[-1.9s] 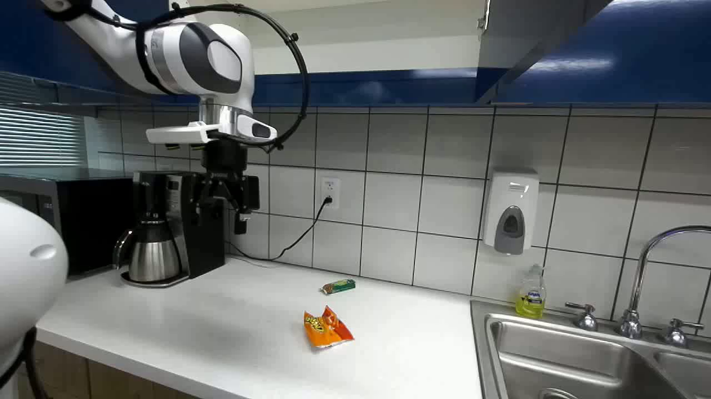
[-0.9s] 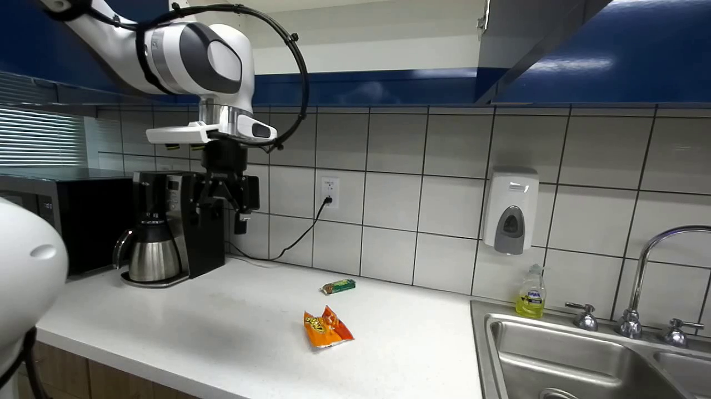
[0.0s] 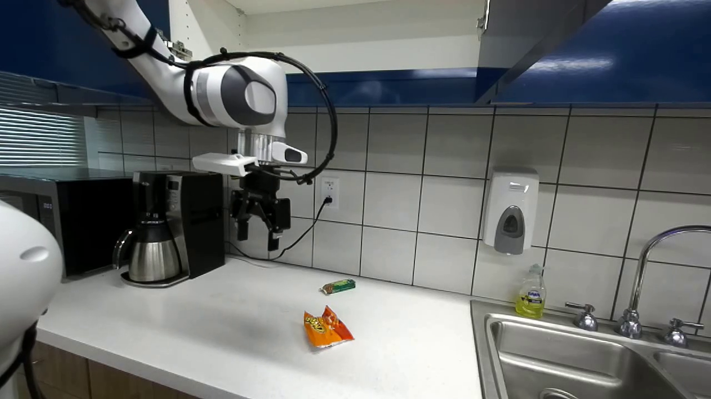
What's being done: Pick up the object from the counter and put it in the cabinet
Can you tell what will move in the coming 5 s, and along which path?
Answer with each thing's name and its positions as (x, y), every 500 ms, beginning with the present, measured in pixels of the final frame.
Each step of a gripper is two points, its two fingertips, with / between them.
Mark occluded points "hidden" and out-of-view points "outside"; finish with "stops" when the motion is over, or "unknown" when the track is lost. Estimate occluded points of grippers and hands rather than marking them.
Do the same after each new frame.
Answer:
gripper: (274, 250)/(244, 241) (288, 264)/(262, 253) (302, 283)/(277, 270) (310, 301)/(289, 286) (321, 313)/(302, 297) (327, 319)/(311, 302) (329, 326)/(314, 309) (331, 327)/(317, 311) (331, 329)/(319, 314) (327, 324)/(324, 320) (325, 320)/(325, 320)

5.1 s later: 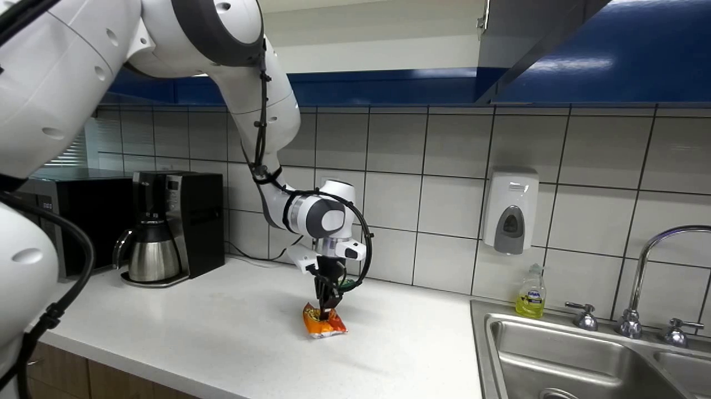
orange chip bag: (323, 321) (315, 316) (302, 308) (288, 300) (275, 276) (263, 230) (258, 170) (258, 108) (257, 62) (262, 41) (280, 34)
gripper: (324, 319)/(324, 319) (315, 313)/(315, 313) (302, 304)/(301, 304) (289, 295)/(289, 295) (274, 280)/(274, 280) (263, 232)/(263, 232) (259, 164)/(259, 164) (259, 100)/(259, 100) (257, 50)/(256, 50) (262, 32)/(262, 33) (279, 25)/(279, 26)

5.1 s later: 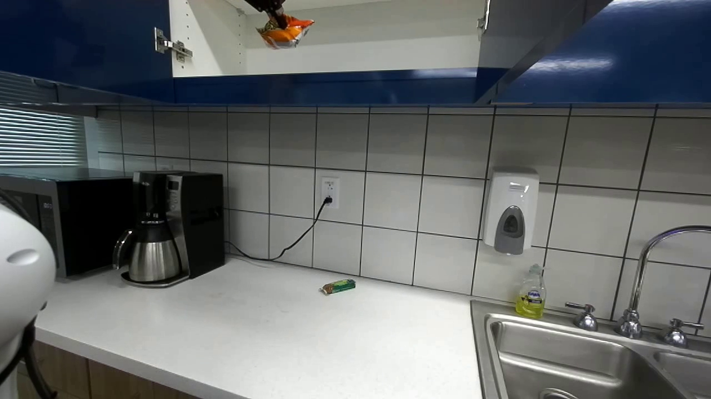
orange chip bag: (284, 32) (296, 44) (307, 55) (316, 65) (310, 70) (306, 73) stops
gripper: (285, 27)/(285, 27) (307, 42)/(307, 42) (316, 56)/(316, 56) (316, 63)/(316, 63) (321, 62)/(311, 64) (324, 52)/(303, 58) (323, 50)/(302, 56) (314, 52)/(291, 57) (301, 44)/(275, 49) (289, 41)/(260, 47) (266, 59)/(234, 66)

